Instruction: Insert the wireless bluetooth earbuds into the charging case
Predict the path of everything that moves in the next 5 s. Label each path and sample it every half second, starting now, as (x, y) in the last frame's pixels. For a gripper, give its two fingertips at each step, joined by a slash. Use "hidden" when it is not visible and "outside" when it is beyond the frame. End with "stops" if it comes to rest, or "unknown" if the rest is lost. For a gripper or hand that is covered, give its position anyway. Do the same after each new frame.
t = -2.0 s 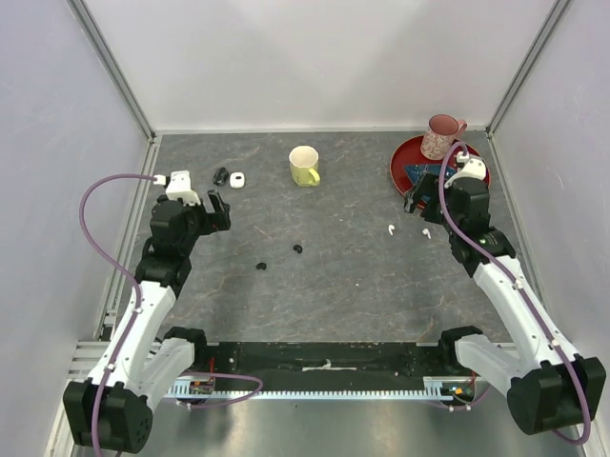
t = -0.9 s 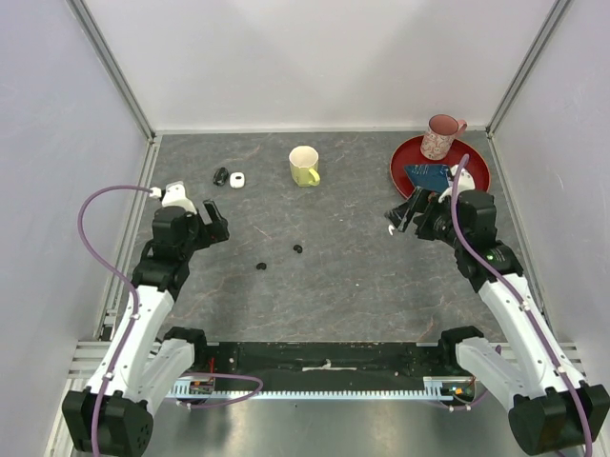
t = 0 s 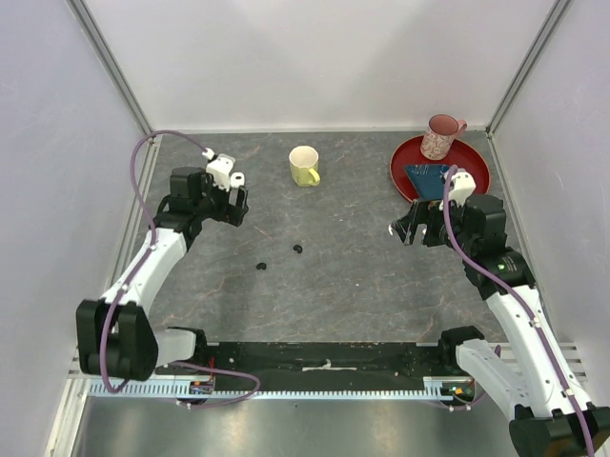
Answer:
white charging case: (237, 180) hidden hidden (237, 180) (237, 180) (237, 180) (237, 180) (237, 180) (237, 181) (263, 204) (301, 235)
robot's left gripper: (219, 196)/(246, 207) (221, 173)/(247, 179) (230, 187)/(253, 184) (228, 183)/(251, 178) (231, 180)/(254, 175) (231, 173)/(254, 168) (231, 179)/(254, 174) (229, 181)/(250, 177) (233, 180)/(243, 178) (242, 195)/(254, 194) (297, 223)/(309, 228)
robot's right gripper: (394, 223)/(423, 219) (395, 224)/(425, 221) (397, 226)/(427, 225) (397, 226)/(427, 225) (398, 226)/(428, 225) (397, 225)/(427, 225) (397, 225)/(427, 225) (398, 225)/(427, 225) (398, 225)/(427, 225) (398, 225)/(428, 226) (397, 231)/(426, 236)

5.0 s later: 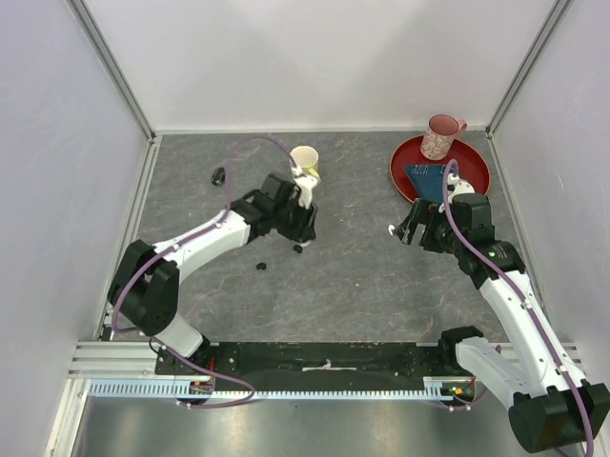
white charging case: (304, 238) (327, 281) (334, 292) hidden hidden hidden (335, 283) (335, 283) (335, 283) (335, 283) hidden
robot's left gripper: (303, 230)/(314, 236) (329, 275)/(337, 284) (337, 283)/(344, 294) (347, 263)/(348, 277) (346, 275)/(344, 288) (341, 276)/(339, 292) (338, 255)/(337, 282) (294, 228)/(313, 253) (287, 245)/(310, 260) (279, 255)/(303, 267) (278, 255)/(302, 267)
robot's right gripper: (397, 231)/(425, 237) (399, 236)/(427, 244) (409, 235)/(438, 245) (418, 235)/(447, 246) (421, 234)/(451, 246) (421, 231)/(453, 241) (421, 229)/(453, 236) (390, 243)/(416, 242) (360, 268)/(384, 259) (338, 283)/(361, 267) (330, 287)/(351, 271)

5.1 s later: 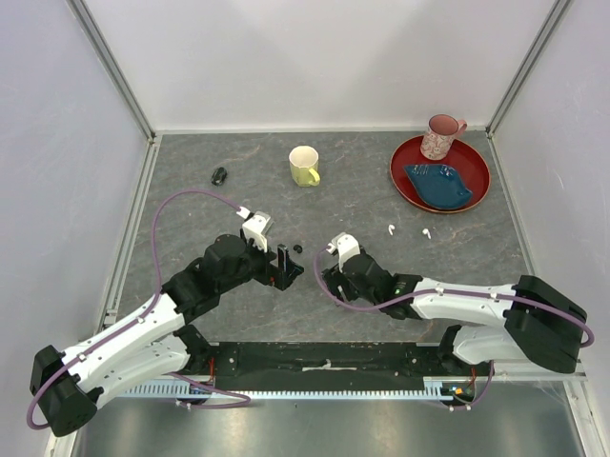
white charging case: hidden hidden hidden hidden (332, 279) (332, 256) (332, 260) (333, 260) (333, 260) (332, 260) (316, 253)
robot's left gripper: (278, 255)/(302, 267) (278, 256)/(302, 268) (278, 256)/(303, 268) (278, 258)/(303, 269) (268, 253)/(295, 261) (291, 233)/(307, 243) (303, 249)/(318, 254) (316, 253)/(330, 258) (328, 258)/(339, 262) (335, 261)/(336, 261) (309, 239)/(313, 240)
robot's right gripper: (329, 287)/(350, 272) (330, 293)/(347, 279) (329, 294)/(346, 280) (327, 291)/(339, 280) (328, 284)/(340, 274) (328, 268)/(338, 255) (329, 270)/(339, 256) (328, 270)/(338, 256) (327, 271)/(337, 257) (327, 269)/(337, 255) (332, 257)/(358, 236)

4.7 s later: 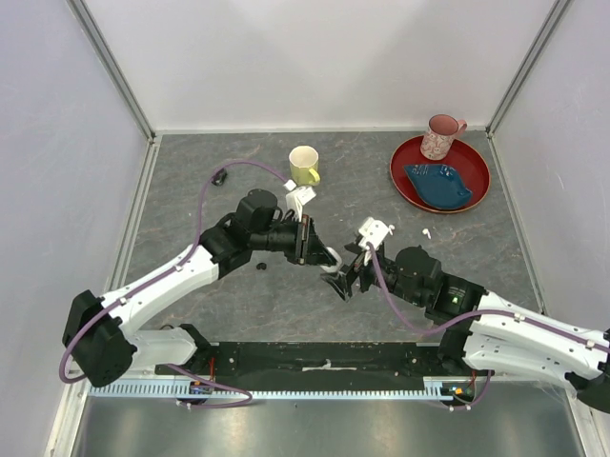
white charging case: (331, 260) (302, 247) (291, 239) (295, 240) (296, 242) (297, 241) (297, 242) (297, 243) (297, 242) (298, 241) (298, 247)
robot's left gripper: (332, 259)/(334, 260) (290, 233)/(294, 235) (293, 235)/(296, 239) (298, 238)/(301, 243) (301, 239)/(303, 244) (301, 238)/(303, 243) (301, 237)/(307, 251) (304, 236)/(310, 250) (306, 238)/(309, 245) (306, 239)/(309, 246) (309, 248)/(311, 256)
robot's right gripper: (322, 274)/(343, 247) (333, 239)/(359, 226) (307, 231)/(320, 236) (298, 232)/(302, 247) (295, 234)/(296, 248) (296, 237)/(296, 247) (297, 237)/(298, 246) (297, 237)/(298, 246) (297, 237)/(298, 246) (305, 232)/(312, 243) (319, 234)/(337, 224)

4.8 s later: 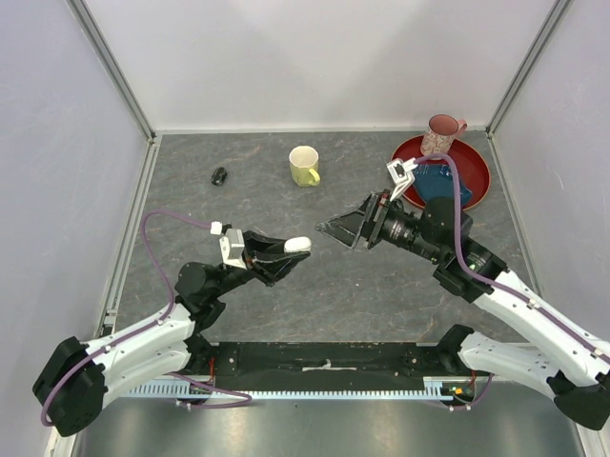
white charging case: (297, 246) (300, 250) (302, 253) (302, 254) (302, 254) (303, 255) (304, 255) (302, 256) (295, 257) (288, 262) (286, 266)
robot's left gripper: (306, 243)/(308, 251) (312, 251)/(313, 259) (312, 252)/(313, 261) (312, 252)/(313, 261) (312, 252)/(313, 261) (312, 252)/(314, 261) (314, 258)/(315, 267) (311, 256)/(312, 265) (305, 258)/(306, 267) (297, 264)/(298, 274) (297, 268)/(298, 278)
robot's right gripper: (319, 225)/(334, 219) (312, 253)/(331, 236) (310, 254)/(330, 236) (309, 255)/(328, 238) (308, 258)/(327, 239) (308, 255)/(328, 238) (306, 244)/(328, 229) (311, 238)/(331, 222) (368, 197)/(398, 198) (420, 211)/(447, 222) (411, 222)/(436, 232)

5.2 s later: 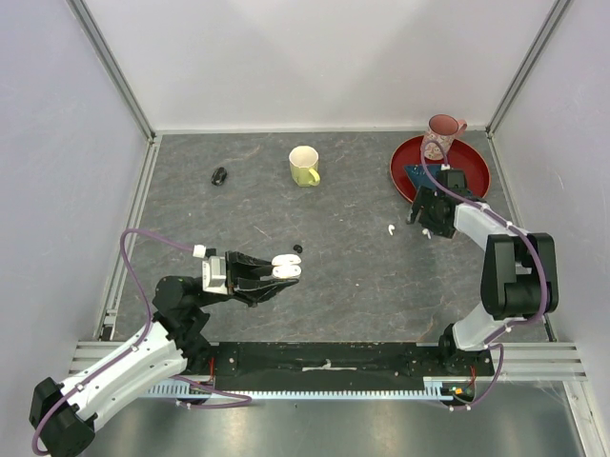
robot's right gripper: (410, 222)/(434, 232) (414, 221)/(438, 231) (413, 219)/(435, 228) (412, 224)/(433, 233) (410, 226)/(430, 235) (408, 228)/(427, 236) (418, 231)/(437, 239) (418, 229)/(434, 236) (422, 230)/(434, 235) stops

